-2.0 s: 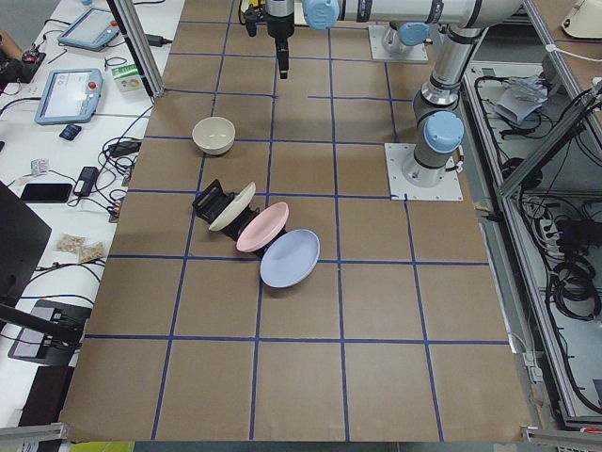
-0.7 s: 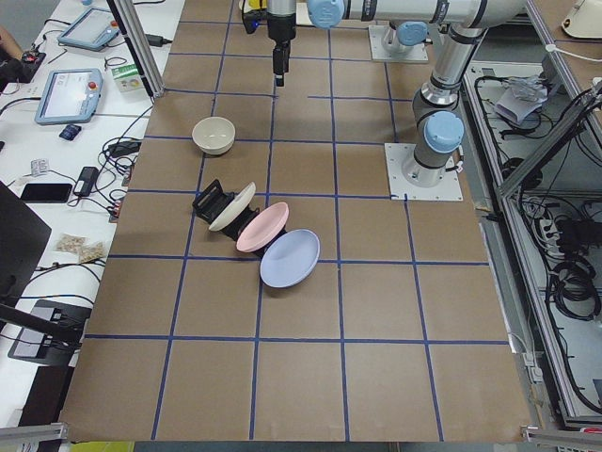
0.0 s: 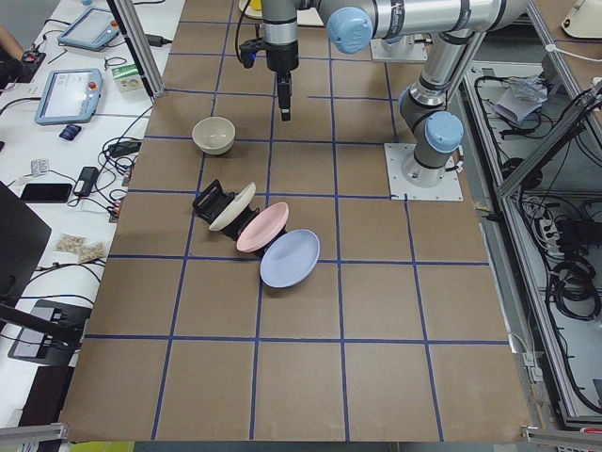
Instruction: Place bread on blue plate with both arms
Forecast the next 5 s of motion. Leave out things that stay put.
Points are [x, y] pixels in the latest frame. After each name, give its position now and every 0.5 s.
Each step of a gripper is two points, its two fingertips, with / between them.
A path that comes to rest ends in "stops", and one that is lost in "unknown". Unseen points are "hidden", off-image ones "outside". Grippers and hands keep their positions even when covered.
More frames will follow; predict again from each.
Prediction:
robot's left gripper: [286, 121]/[286, 106] [311, 175]/[301, 156] [322, 233]/[305, 211] [319, 256]/[297, 237] [328, 266]/[304, 249] [331, 269]/[305, 254] [328, 274]/[303, 260] [323, 275]/[300, 262] [321, 275]/[304, 264] [319, 273]/[308, 266] [317, 269]/[312, 267]
robot's right gripper: outside outside outside outside [309, 0]/outside [309, 3]/outside outside outside outside outside outside

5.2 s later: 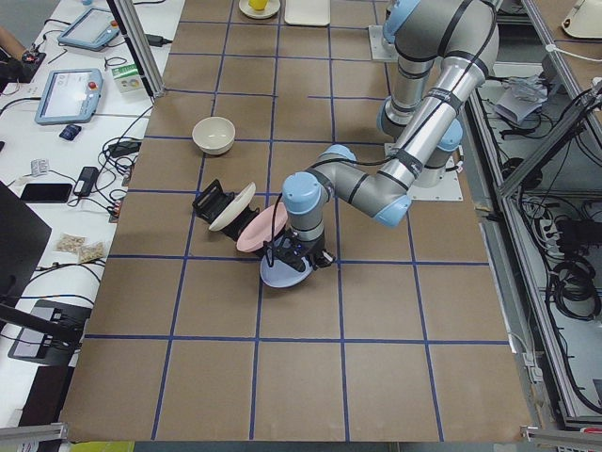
blue plate: [290, 258] [290, 255] [296, 255] [304, 256] [302, 248] [280, 217] [258, 161] [252, 118] [259, 89] stops
yellow ridged bread: hidden [277, 2] [278, 5] [279, 11] stops
robot's left gripper: [315, 268]/[314, 267] [316, 265]/[316, 265] [318, 263]/[318, 263] [332, 262]/[332, 262] [338, 254]/[338, 254] [306, 229]/[306, 229] [266, 175]/[266, 175] [256, 135]/[256, 135] [257, 108]/[257, 108] stops
robot's right gripper: outside [277, 3]/[277, 2] [278, 12]/[278, 11] [281, 21]/[281, 19] stops

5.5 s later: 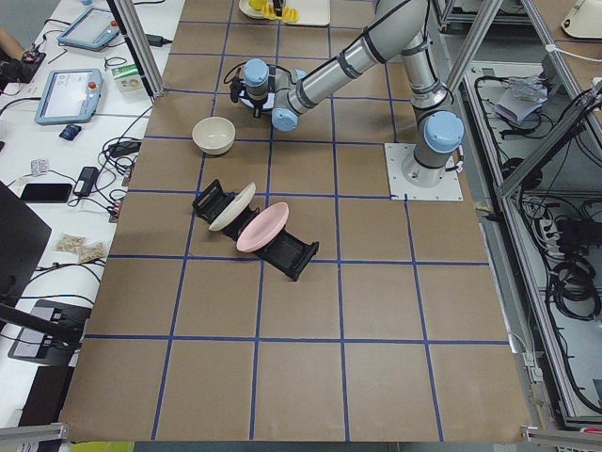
yellow ridged bread: [279, 13] hidden hidden hidden hidden [265, 89] stops
robot's left gripper: [260, 111]/[260, 110] [255, 111]/[256, 91] [249, 95]/[249, 72] [263, 88]/[261, 67] [266, 76]/[263, 57] [269, 71]/[267, 52] [271, 69]/[271, 51] stops
robot's right gripper: [280, 21]/[280, 19] [273, 23]/[273, 22] [265, 45]/[266, 43] [264, 71]/[264, 69] [264, 87]/[264, 85] [265, 96]/[266, 94] [266, 99]/[267, 97] [263, 101]/[267, 88] [261, 96]/[265, 83] [260, 63]/[265, 51] [271, 12]/[277, 1]

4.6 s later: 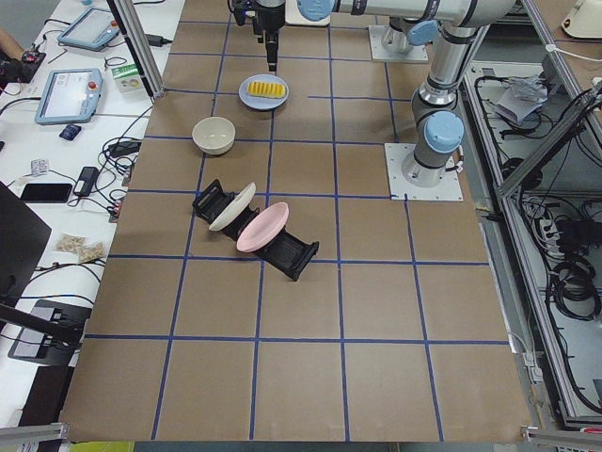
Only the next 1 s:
robot's right gripper: [262, 49]/[267, 37] [276, 1]/outside outside

